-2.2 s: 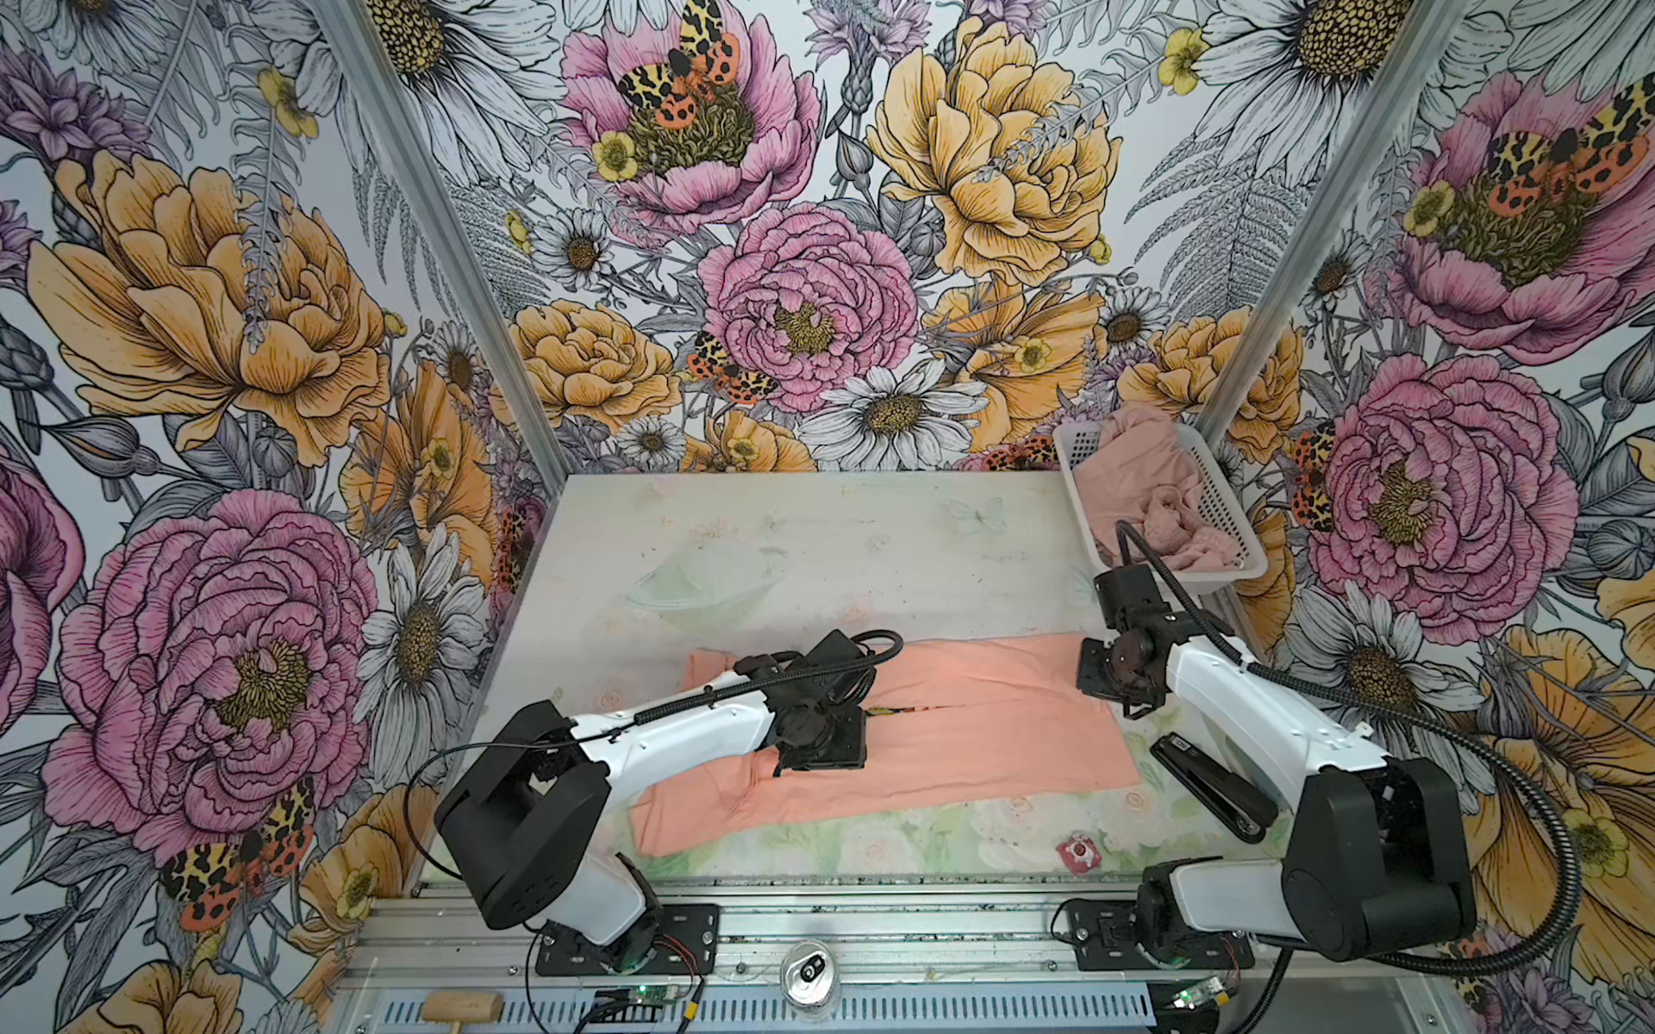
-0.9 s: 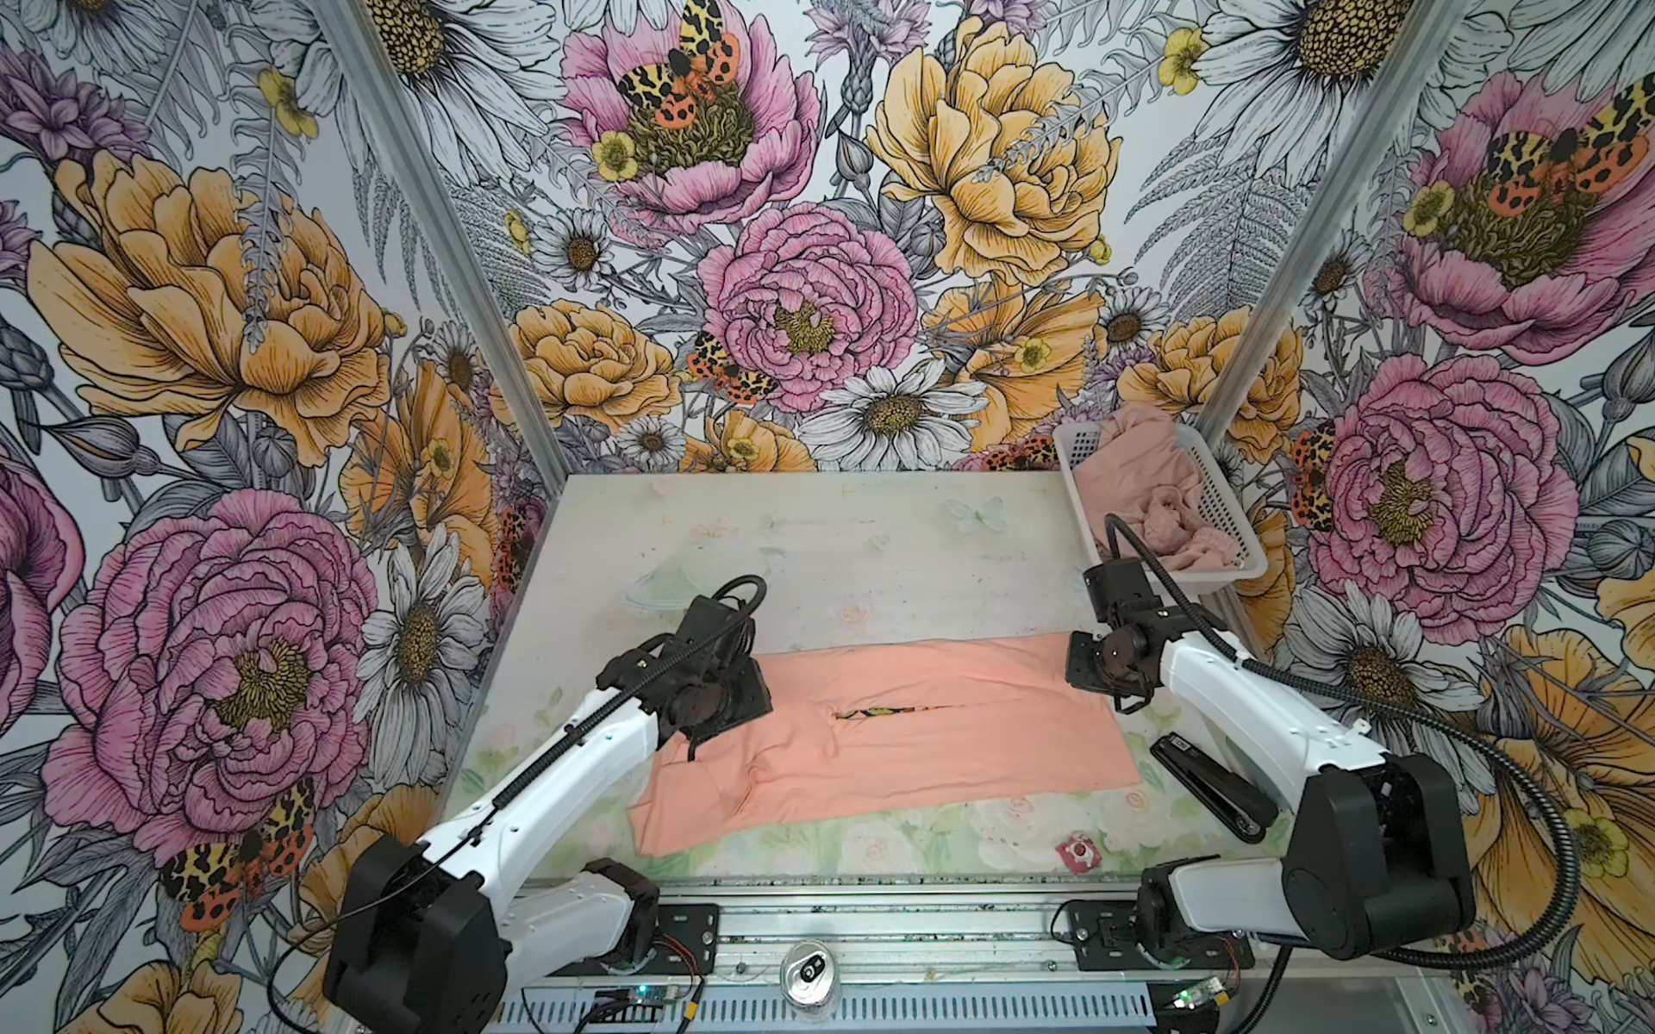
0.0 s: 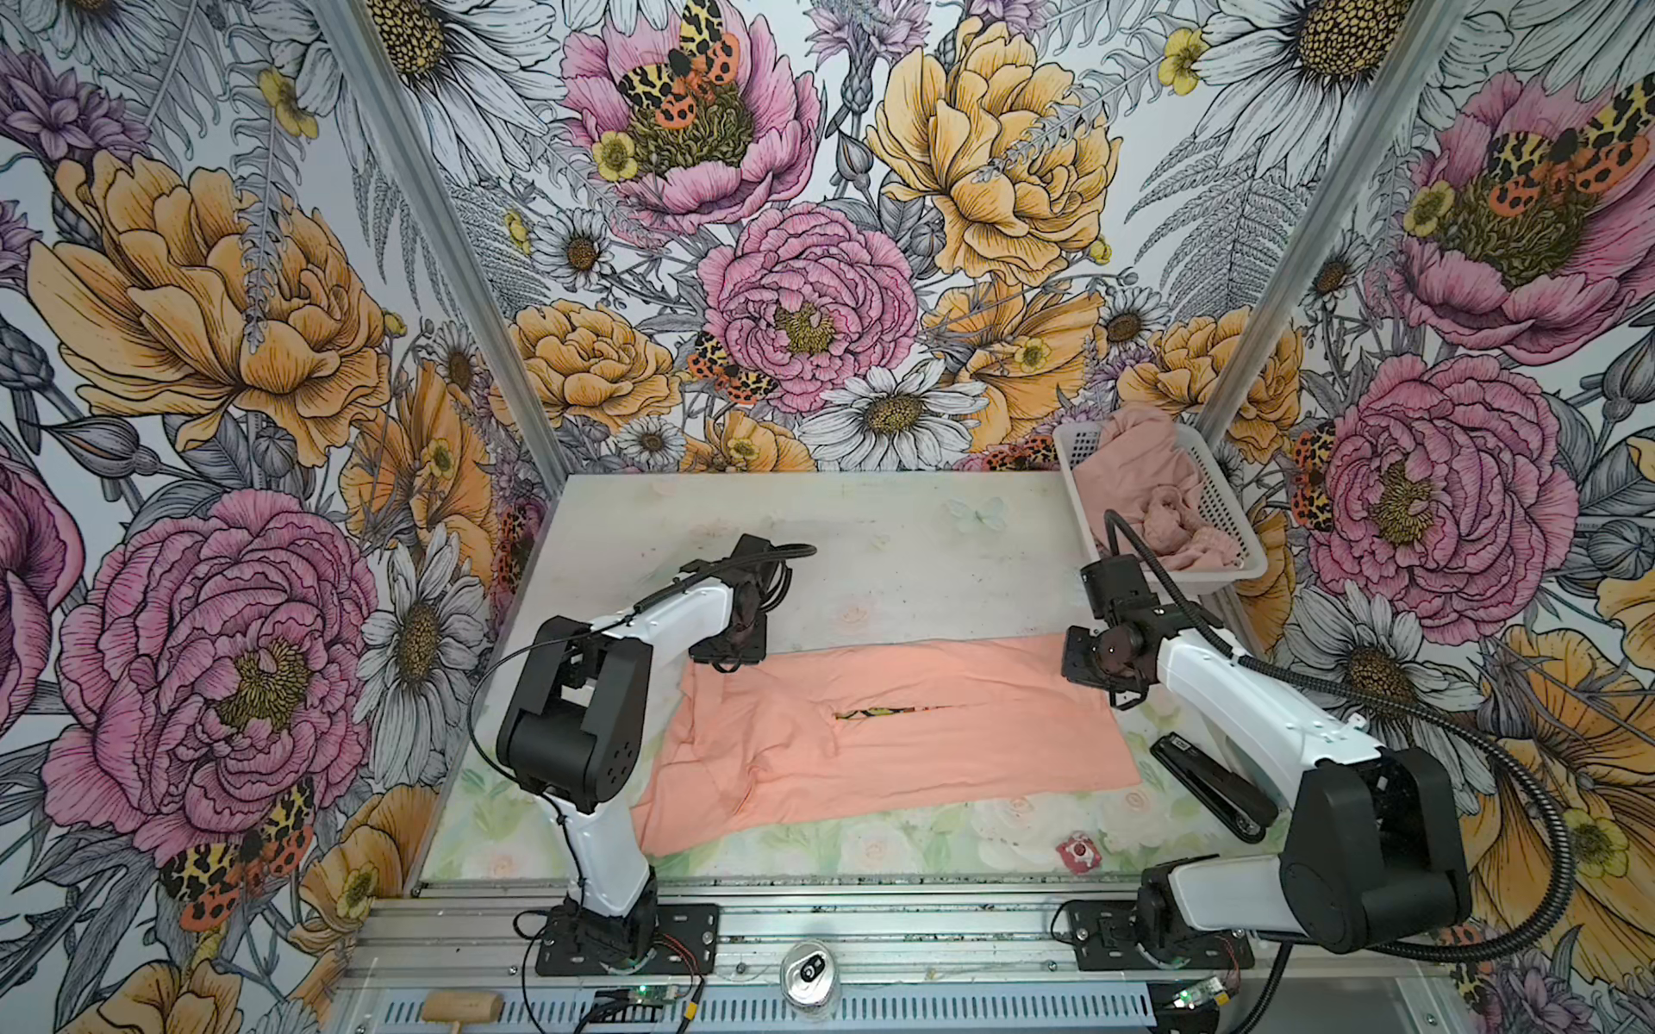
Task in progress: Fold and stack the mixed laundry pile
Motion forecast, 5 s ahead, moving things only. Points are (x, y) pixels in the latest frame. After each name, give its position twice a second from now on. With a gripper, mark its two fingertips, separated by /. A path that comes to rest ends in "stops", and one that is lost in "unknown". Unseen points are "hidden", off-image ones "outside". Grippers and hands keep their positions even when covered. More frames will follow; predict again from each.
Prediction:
left gripper: (719, 670)/(734, 670) (693, 664)/(709, 664) (684, 659)/(701, 660) (699, 653)/(714, 653) (709, 655)/(725, 655) (704, 661)/(720, 661) (693, 658)/(708, 657) (667, 651)/(680, 649) (649, 664)/(659, 657) (642, 654)/(655, 646) (670, 668)/(694, 652)

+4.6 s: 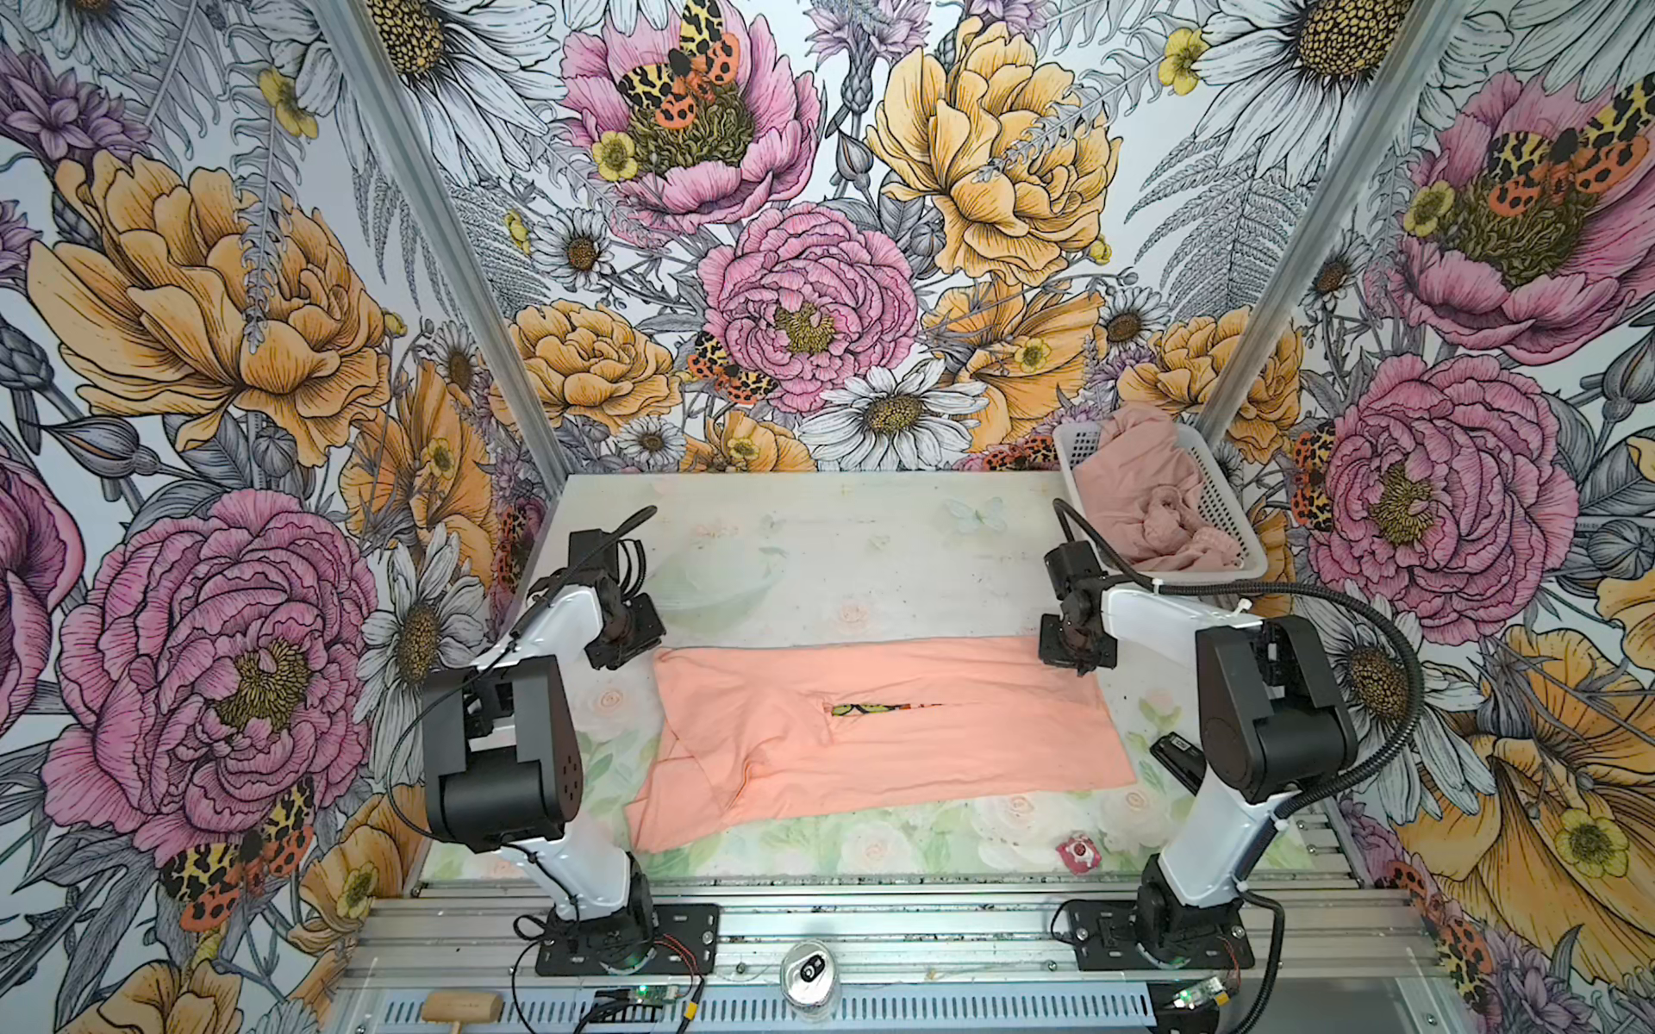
left gripper: (641, 651)/(654, 644) (678, 672)/(703, 654) (678, 669)/(705, 652) (678, 665)/(706, 649) (671, 785)/(687, 775) (670, 814)/(683, 807) (670, 814)/(683, 807) (672, 817)/(685, 809) (680, 817)/(693, 809) (691, 799)/(711, 791) (714, 744)/(729, 739)
right gripper: (1071, 667)/(1086, 670) (1071, 667)/(1086, 670) (1040, 661)/(1053, 670) (1009, 655)/(1020, 670) (860, 708)/(864, 725) (808, 723)/(811, 737) (815, 726)/(817, 737) (822, 724)/(825, 734) (838, 726)/(840, 737) (856, 711)/(859, 721) (941, 684)/(944, 694)

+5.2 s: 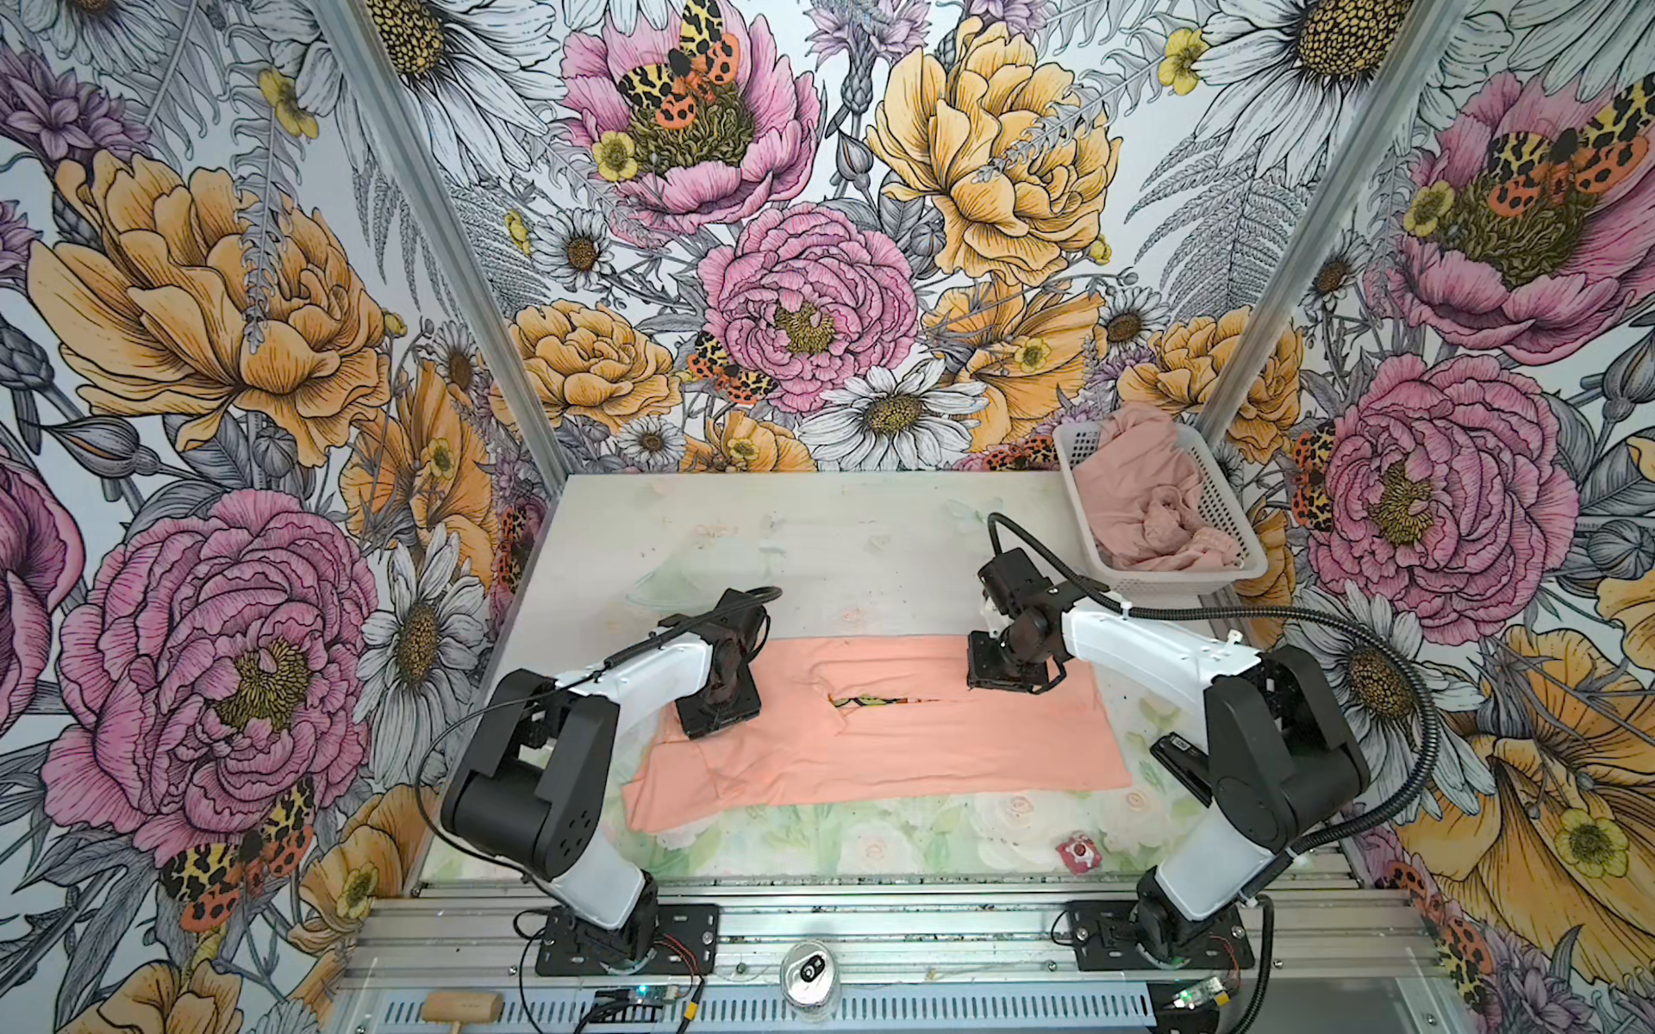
salmon-pink T-shirt: (877, 719) (874, 682) (887, 646) (891, 646) (879, 646) (851, 660) (852, 669) (867, 675) stops
left gripper: (721, 726)/(734, 721) (732, 631)/(745, 628) (789, 553)/(802, 551) (787, 545)/(810, 544) (767, 594)/(784, 592) (768, 567)/(781, 565) (801, 547)/(815, 545) (849, 542)/(864, 539) (850, 556)/(863, 542) (817, 771)/(830, 751) (802, 847)/(825, 829)
right gripper: (970, 675)/(972, 685) (1021, 657)/(1024, 667) (1021, 667)/(1027, 680) (981, 673)/(986, 686) (937, 716)/(943, 729) (890, 758)/(895, 769) (897, 752)/(900, 765) (926, 722)/(927, 739) (951, 764)/(949, 784) (963, 806)/(958, 827) (960, 812)/(957, 832)

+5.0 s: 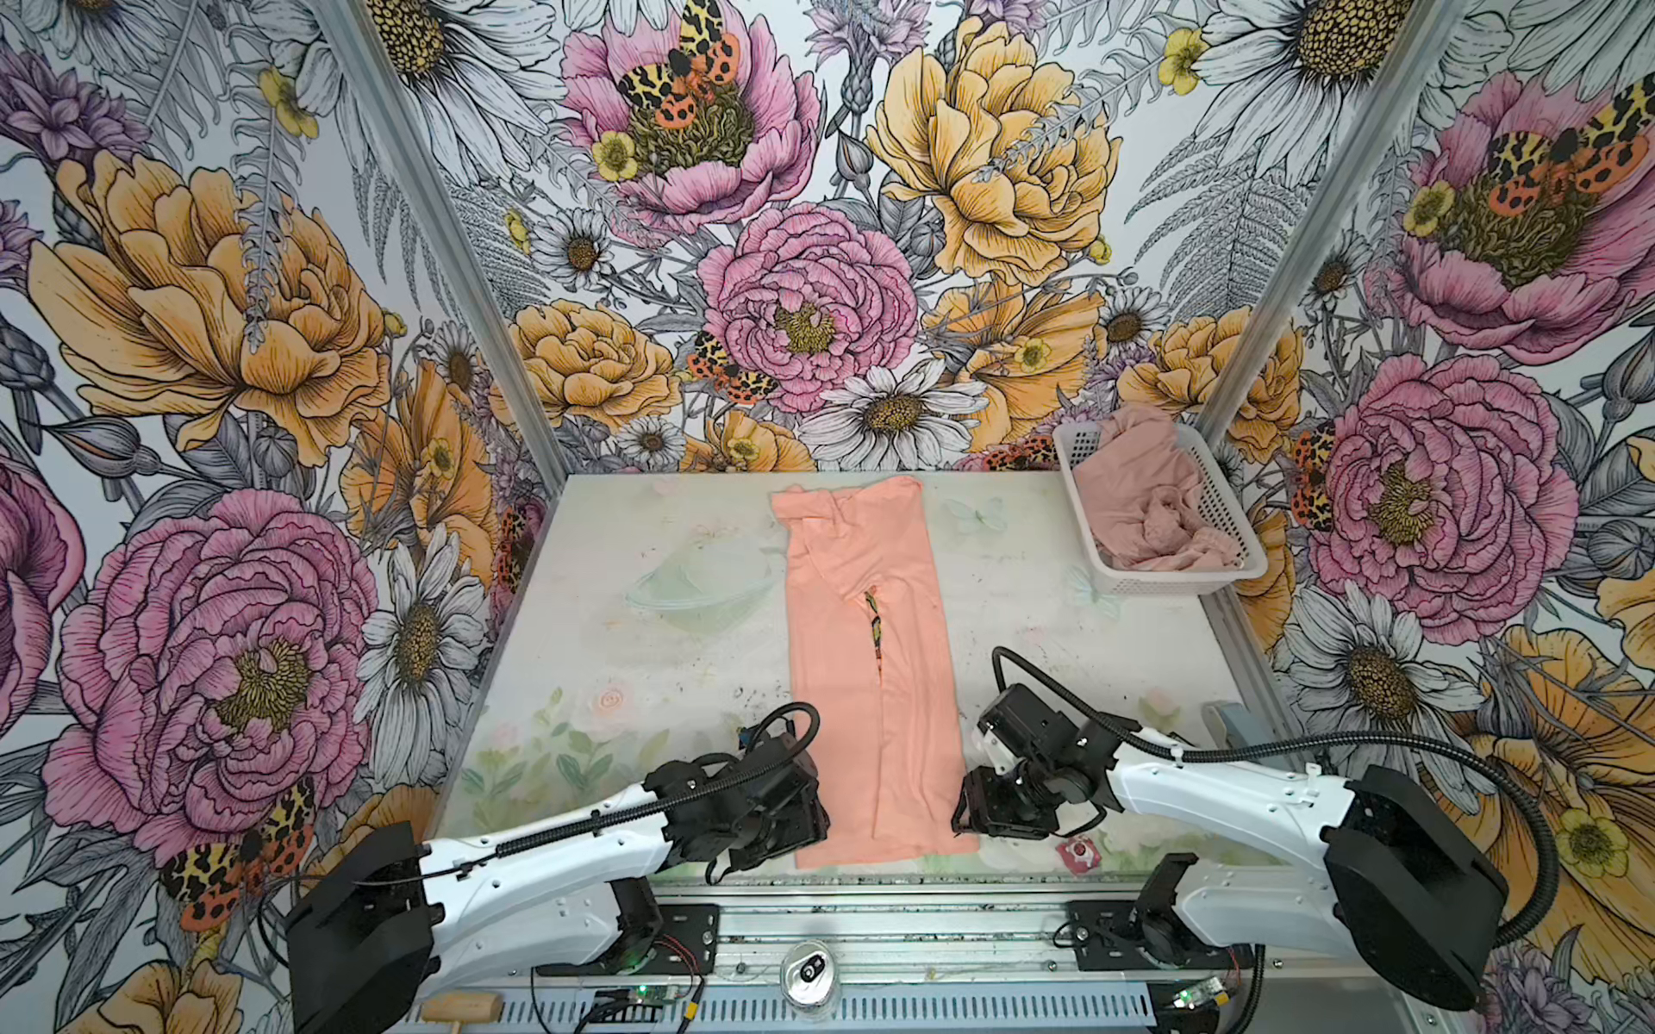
salmon-pink T-shirt: (872, 677) (872, 677) (872, 677) (870, 653) (866, 607) stops
left gripper: (802, 850)/(825, 832) (805, 855)/(821, 842) (805, 857)/(816, 850) (799, 795)/(809, 788) (794, 682)/(804, 675) (794, 610)/(804, 605) (794, 613)/(804, 607) (791, 628)/(813, 618) (791, 694)/(816, 685) (789, 711)/(811, 703) (789, 711)/(804, 705)
right gripper: (959, 812)/(957, 832) (964, 817)/(964, 832) (968, 821)/(970, 832) (962, 766)/(965, 776) (949, 664)/(952, 675) (946, 597)/(949, 607) (936, 597)/(939, 607) (942, 596)/(942, 611) (944, 675)/(944, 690) (945, 686)/(945, 699) (954, 689)/(954, 702)

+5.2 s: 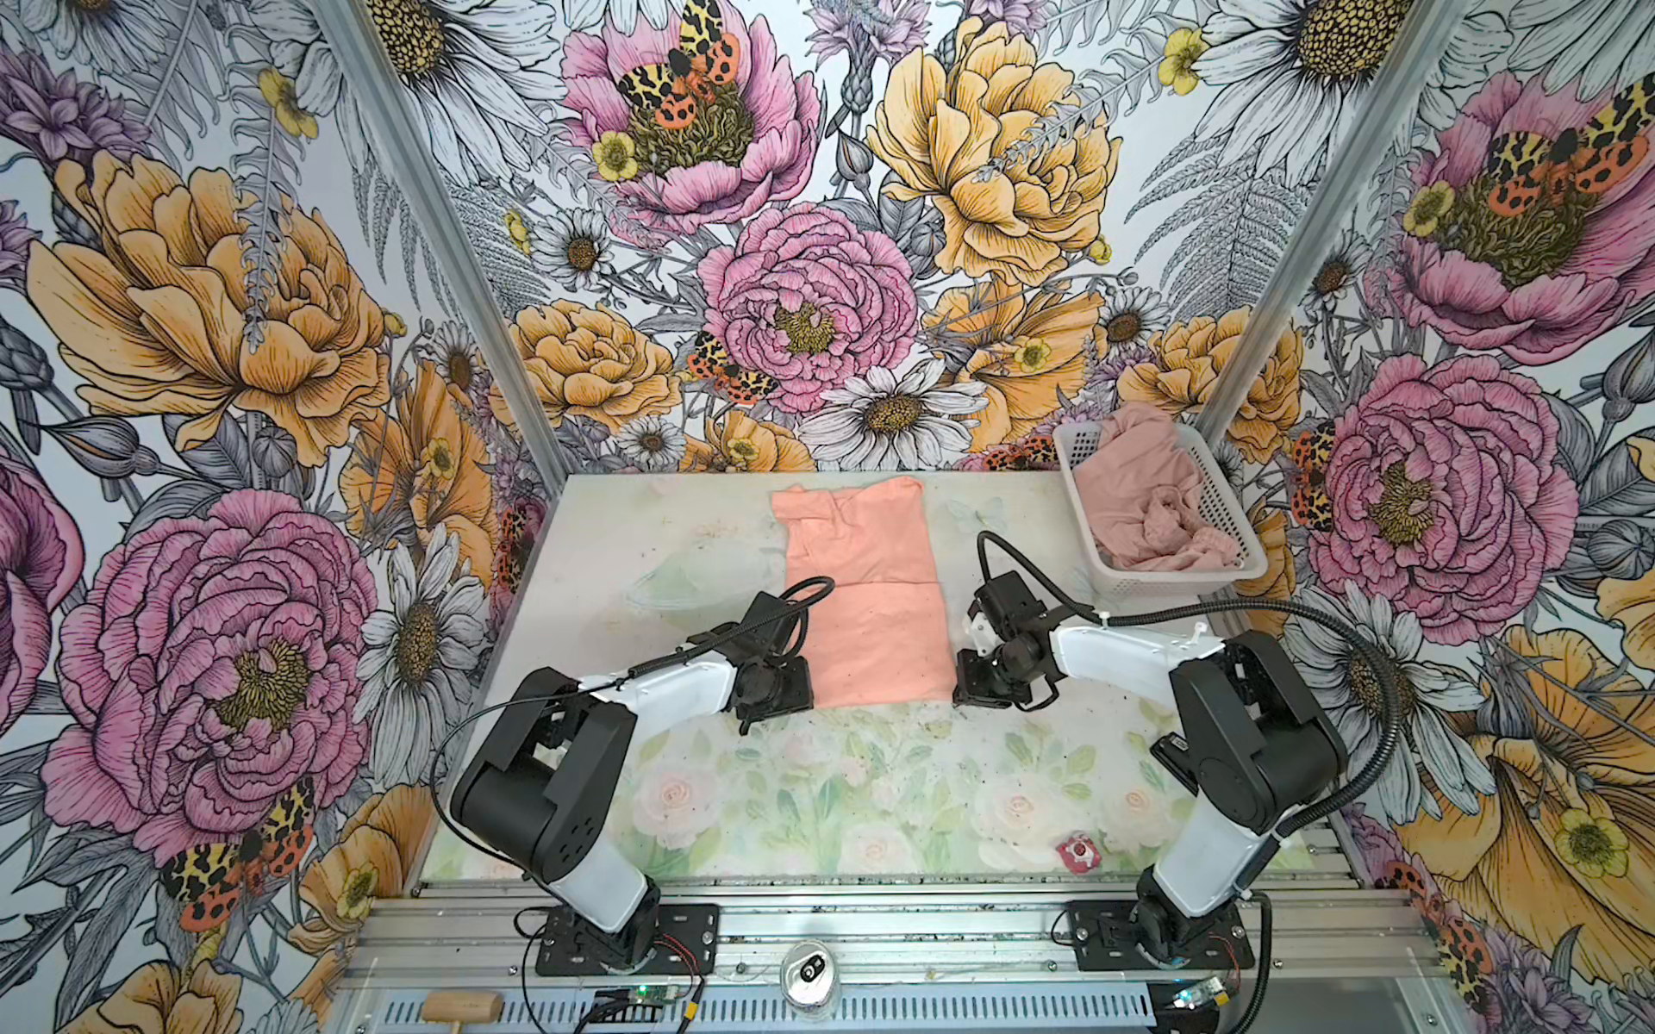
salmon-pink T-shirt: (866, 595) (866, 595) (866, 595) (866, 595) (866, 595) (866, 603) (866, 644) (866, 685) (863, 647) (859, 637) (855, 629)
left gripper: (789, 711)/(802, 706) (789, 711)/(802, 706) (789, 711)/(802, 706) (789, 711)/(802, 706) (791, 711)/(804, 706) (792, 720)/(805, 714) (794, 764)/(807, 758) (797, 809)/(809, 801) (783, 692)/(795, 685) (774, 630)/(786, 622) (765, 610)/(779, 601)
right gripper: (957, 690)/(957, 703) (953, 691)/(953, 701) (948, 685)/(948, 695) (944, 680)/(944, 691) (946, 682)/(946, 693) (952, 689)/(952, 700) (966, 712)/(967, 722) (980, 734)/(983, 744) (951, 624)/(953, 634) (925, 564)/(928, 574) (910, 546)/(913, 557)

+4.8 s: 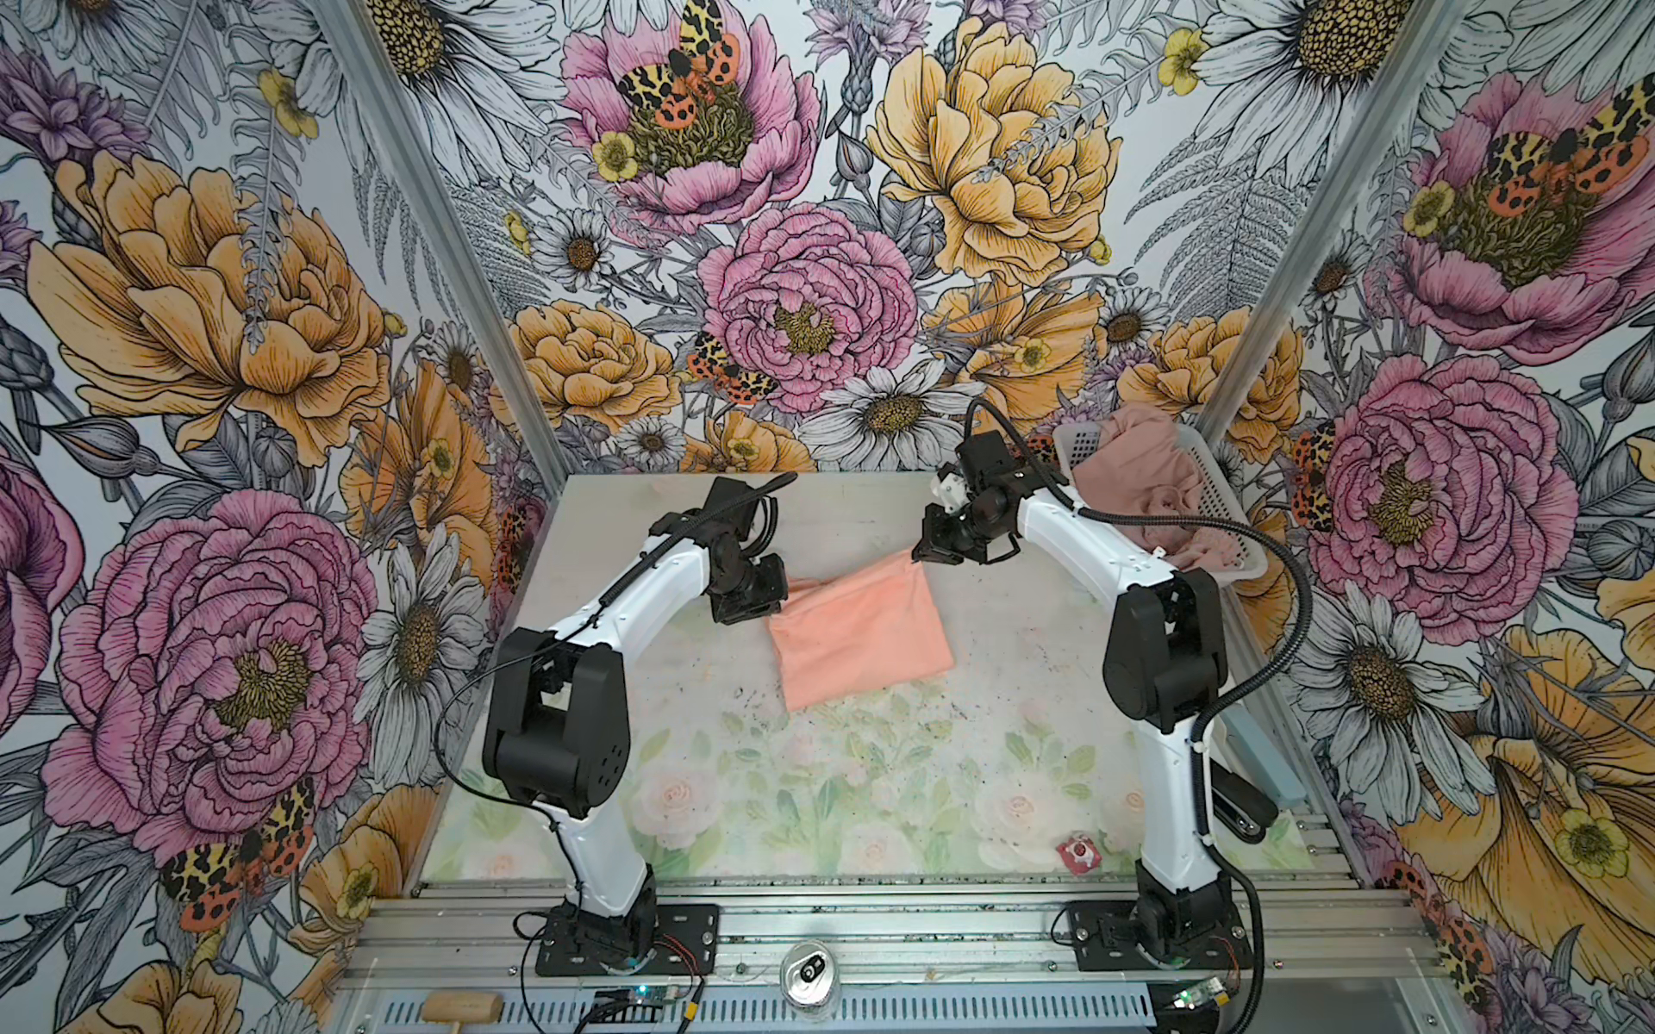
salmon-pink T-shirt: (856, 631) (854, 626) (852, 622) (851, 620) (851, 618) (851, 616) (851, 615) (823, 615) (789, 615) (755, 615) (753, 615)
left gripper: (768, 613)/(781, 605) (759, 605)/(777, 596) (751, 598)/(772, 588) (768, 598)/(791, 590) (781, 598)/(804, 593) (787, 591)/(810, 586) (857, 602)/(878, 597) (848, 611)/(868, 608) (816, 620)/(835, 618) (783, 628)/(801, 628) (803, 626)/(821, 623)
right gripper: (913, 548)/(915, 558) (905, 544)/(910, 555) (898, 539)/(905, 552) (881, 545)/(887, 558) (877, 558)/(882, 569) (900, 571)/(905, 582) (930, 557)/(935, 572) (943, 560)/(948, 575) (952, 568)/(958, 583) stops

